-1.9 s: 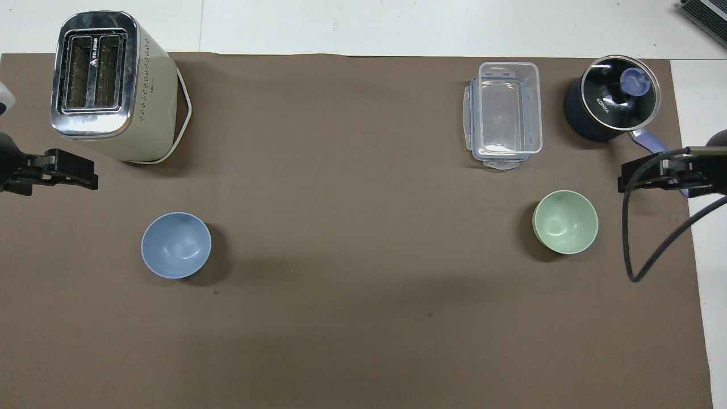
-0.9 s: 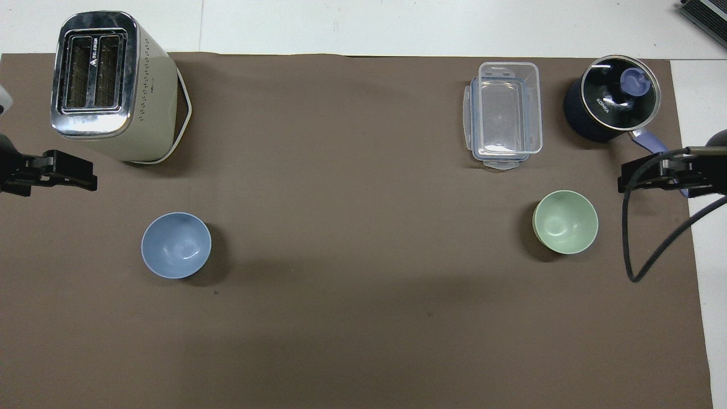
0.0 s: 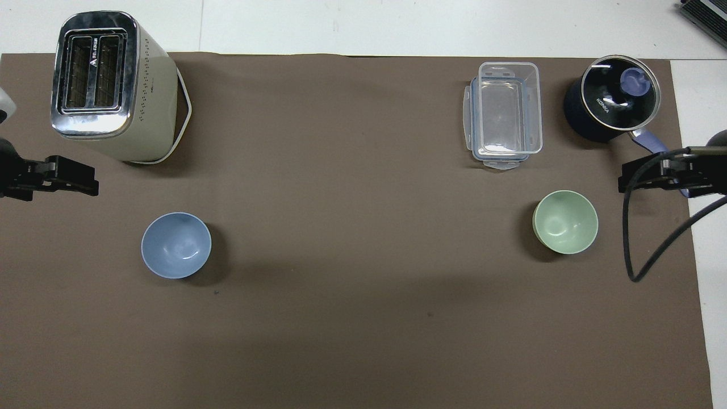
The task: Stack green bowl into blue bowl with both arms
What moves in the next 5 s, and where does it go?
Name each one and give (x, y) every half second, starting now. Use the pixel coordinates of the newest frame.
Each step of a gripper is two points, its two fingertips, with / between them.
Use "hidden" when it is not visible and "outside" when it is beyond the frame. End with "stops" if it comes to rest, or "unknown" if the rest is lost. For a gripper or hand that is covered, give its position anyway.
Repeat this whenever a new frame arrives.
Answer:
blue bowl: (176, 245) (176, 245) (176, 245) (176, 245) (177, 245) (179, 246) (181, 242) (188, 226) (261, 231) (341, 260) (367, 268)
left gripper: (98, 189)/(93, 174) (91, 199)/(86, 185) (84, 205)/(80, 194) (99, 215)/(94, 207) (144, 235)/(135, 230) (169, 249)/(154, 247) (163, 241)/(147, 241) (170, 229)/(153, 227) (243, 232)/(228, 233) (334, 262)/(320, 264) (351, 247)/(342, 245)

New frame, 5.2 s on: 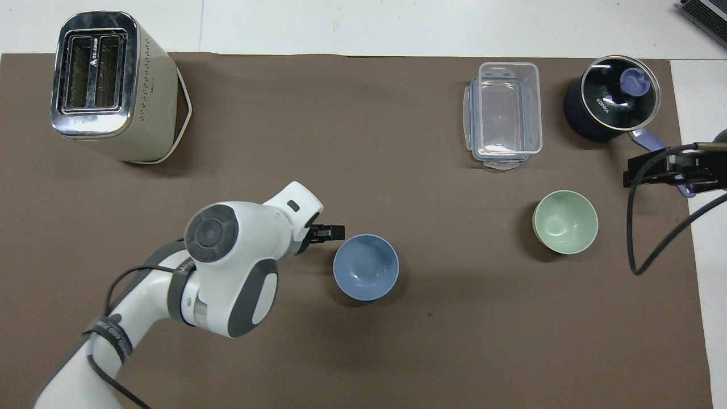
green bowl: (566, 222) (566, 222) (566, 222) (566, 222) (566, 222) (566, 222) (566, 226) (523, 237) (441, 252) (392, 259) (373, 265)
left gripper: (344, 234)/(338, 231) (293, 202)/(291, 194) (213, 185)/(212, 174) (132, 187)/(133, 174) (120, 195)/(122, 181) stops
right gripper: (625, 181)/(629, 165) (614, 180)/(618, 167) (594, 191)/(599, 184) (568, 207)/(579, 206) (569, 216)/(584, 215) (573, 219)/(588, 218) (583, 221)/(595, 220) (542, 232)/(555, 231) (454, 250)/(471, 249) (399, 257)/(416, 258) (379, 262)/(396, 264)

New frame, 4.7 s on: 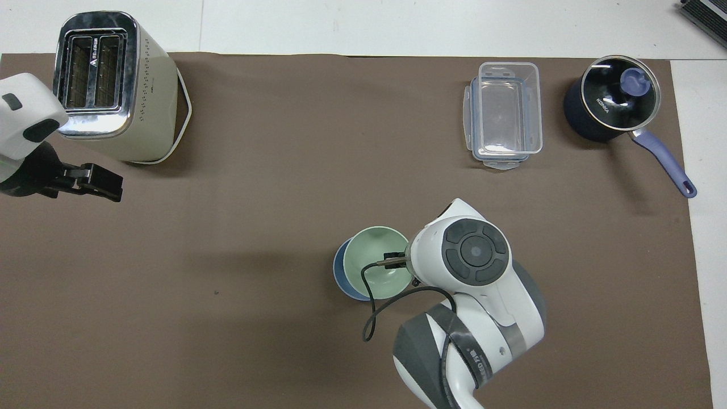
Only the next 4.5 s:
green bowl: (379, 262) (368, 267) stops
right gripper: (384, 260)/(401, 261) (374, 264)/(391, 266) (371, 264)/(389, 266) (375, 261)/(391, 262) (407, 231)/(413, 227) (450, 220)/(453, 213) (581, 175)/(584, 164) (601, 170)/(603, 157) (611, 171)/(613, 156) (611, 175)/(613, 160)

